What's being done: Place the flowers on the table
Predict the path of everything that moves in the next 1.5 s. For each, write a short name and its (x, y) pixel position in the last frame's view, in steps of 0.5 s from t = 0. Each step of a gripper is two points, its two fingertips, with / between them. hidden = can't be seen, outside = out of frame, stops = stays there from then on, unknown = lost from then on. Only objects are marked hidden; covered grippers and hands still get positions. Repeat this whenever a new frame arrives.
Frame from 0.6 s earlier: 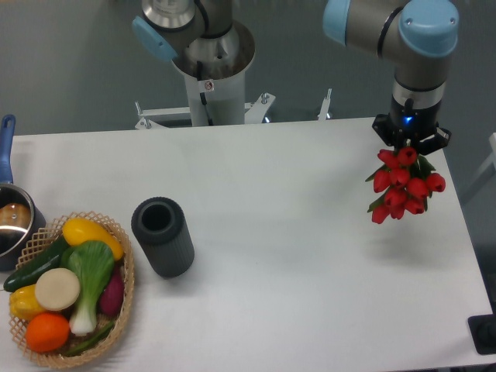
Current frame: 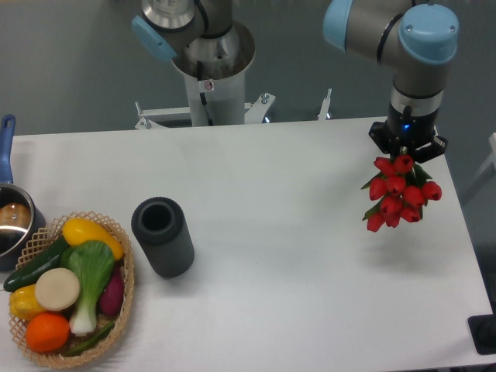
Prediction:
red tulip bouquet: (400, 188) (365, 214) (320, 251) (311, 268)
black robot gripper: (401, 161)/(408, 164) (366, 187)/(374, 190) (319, 215)/(337, 222) (291, 218)/(331, 234)

